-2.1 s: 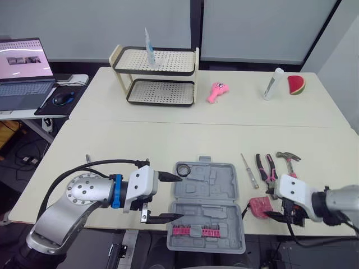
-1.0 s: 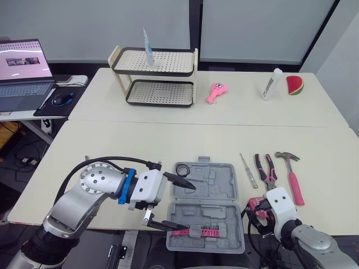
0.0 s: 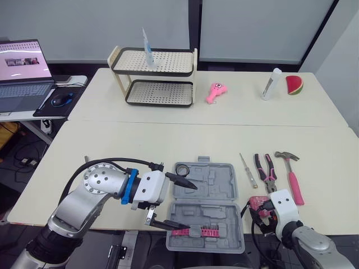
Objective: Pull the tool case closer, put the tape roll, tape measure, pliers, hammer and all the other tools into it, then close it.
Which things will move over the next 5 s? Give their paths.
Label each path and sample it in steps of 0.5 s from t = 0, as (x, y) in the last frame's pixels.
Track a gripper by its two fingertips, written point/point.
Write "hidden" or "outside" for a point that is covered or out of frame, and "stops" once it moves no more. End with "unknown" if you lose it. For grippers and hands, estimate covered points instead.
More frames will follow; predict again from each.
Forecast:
pink tape measure: (260, 206) (263, 205) (273, 202) (257, 208) (256, 209) (255, 209) (254, 210) (255, 209) (255, 209) (246, 179) (228, 171)
left gripper: (198, 188)/(190, 227) (197, 189)/(190, 228) (192, 198)/(185, 238) (191, 203)/(185, 243) (191, 203)/(184, 244) (190, 203)/(184, 244) (190, 203)/(184, 244) (191, 200)/(186, 240) (191, 197)/(187, 237) (182, 167)/(185, 200) (177, 163)/(180, 193)
right gripper: (249, 208)/(260, 206) (254, 210)/(266, 207) (274, 215)/(270, 189) (260, 221)/(254, 197) (259, 222)/(254, 197) (258, 224)/(255, 197) (256, 224)/(255, 197) (254, 223)/(254, 198) (252, 221)/(253, 198) (246, 190)/(244, 168) (229, 181)/(225, 162)

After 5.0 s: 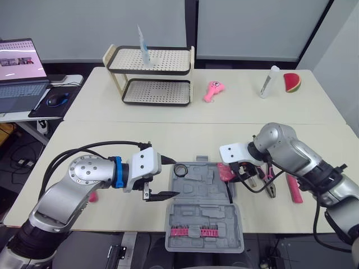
pink tape measure: (228, 171) (222, 171) stops
left gripper: (177, 163)/(180, 193) (176, 163)/(180, 192) (177, 164)/(181, 195) (177, 165)/(181, 196) (178, 166)/(182, 197) (178, 166)/(182, 198) (177, 166)/(181, 198) (178, 164)/(182, 194) (136, 141)/(151, 163) (61, 187)/(87, 187) (47, 199)/(73, 197)
right gripper: (229, 181)/(225, 162) (223, 180)/(219, 163) (225, 182)/(220, 162) (223, 179)/(220, 162) (221, 176)/(220, 163) (221, 175)/(221, 165) (222, 177)/(223, 167) (221, 177)/(222, 167) (228, 150)/(233, 141) (294, 175)/(308, 169) (296, 194)/(317, 185)

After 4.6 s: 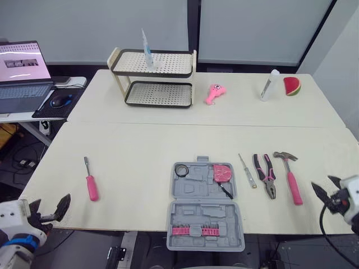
pink and black pliers: (266, 175) (266, 175) (266, 175) (266, 175) (266, 175) (266, 170) (266, 165) (264, 160) (230, 172) (202, 181) (196, 184)
left gripper: (41, 199)/(70, 194) (49, 198)/(75, 198) (70, 194)/(91, 208) (142, 177)/(147, 208) (166, 168)/(166, 202) (167, 165)/(168, 199) (167, 163)/(169, 196) (166, 161)/(169, 194) (153, 170)/(155, 203) (145, 177)/(145, 209) (146, 177)/(146, 210)
right gripper: (311, 182)/(328, 176) (291, 198)/(314, 188) (286, 200)/(309, 187) (266, 196)/(288, 186) (262, 190)/(278, 189) (263, 184)/(276, 184) (264, 178)/(275, 177) (264, 172)/(273, 171) (237, 179)/(241, 175) (213, 184)/(215, 178) (205, 186)/(206, 181)

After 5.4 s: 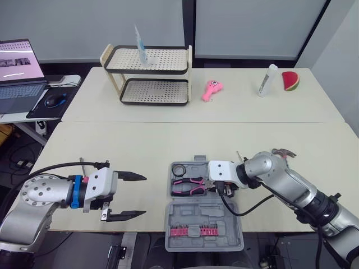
pink tape measure: (220, 173) (220, 173) (220, 173) (220, 173) (220, 173) (220, 173) (220, 173) (220, 173) (220, 168) (220, 162) (220, 156)
pink and black pliers: (196, 187) (197, 188) (197, 188) (197, 188) (197, 188) (197, 188) (197, 188) (197, 188) (196, 182) (197, 175) (197, 168)
grey tool case: (204, 206) (204, 206) (204, 206) (204, 206) (204, 206) (204, 206) (204, 206) (204, 206) (201, 200) (201, 192) (201, 184)
left gripper: (147, 179)/(146, 212) (149, 178)/(149, 210) (150, 175)/(150, 207) (150, 175)/(151, 206) (144, 178)/(147, 208) (146, 197)/(148, 210) (158, 204)/(158, 206) (171, 200)/(171, 201) (173, 193)/(173, 194) (175, 184)/(175, 185) (176, 176)/(176, 177)
right gripper: (206, 189)/(208, 184) (206, 189)/(208, 182) (195, 184)/(196, 178) (191, 182)/(192, 179) (204, 181)/(205, 178) (235, 194)/(236, 191) (245, 204)/(246, 202) (233, 201)/(233, 199) (228, 195)/(229, 193) (228, 188)/(228, 186) (228, 181)/(228, 179)

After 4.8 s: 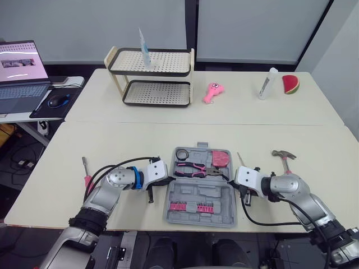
pink tape measure: (220, 159) (219, 153) stops
grey tool case: (201, 187) (202, 180) stops
left gripper: (176, 178)/(176, 179) (176, 173)/(176, 174) (176, 171)/(176, 173) (176, 172)/(176, 173) (161, 168)/(161, 169) (104, 171)/(110, 172) (46, 194)/(65, 192) (40, 211)/(66, 207) (64, 196)/(85, 204) (125, 166)/(136, 191) (161, 157)/(168, 185)
right gripper: (228, 183)/(228, 182) (227, 177)/(228, 175) (227, 175)/(227, 173) (226, 175)/(227, 173) (241, 173)/(241, 171) (278, 177)/(282, 174) (307, 198)/(320, 190) (304, 209)/(325, 197) (291, 203)/(310, 187) (257, 183)/(271, 168) (236, 171)/(247, 165)

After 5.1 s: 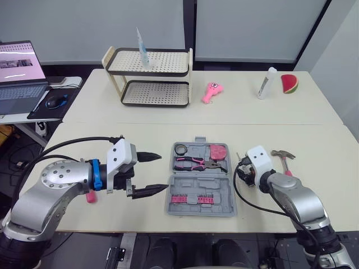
clear tester screwdriver: (247, 171) (245, 170) (247, 177) (248, 181) (248, 182) (248, 182) (248, 182) (248, 182) (248, 182) (254, 183) (259, 185)
left gripper: (162, 157)/(169, 186) (163, 159)/(171, 187) (167, 165)/(173, 194) (170, 168)/(174, 199) (169, 169)/(173, 199) (170, 170)/(175, 201) (174, 171)/(178, 204) (179, 172)/(182, 206) (183, 174)/(186, 208) (185, 171)/(188, 205) (186, 168)/(189, 202)
right gripper: (237, 171)/(247, 166) (241, 171)/(246, 169) (243, 179)/(249, 177) (245, 182)/(251, 180) (249, 182)/(253, 170) (246, 180)/(255, 171) (244, 177)/(255, 176) (245, 177)/(253, 177) (246, 178)/(251, 178) (251, 181)/(255, 180) (257, 185)/(259, 182)

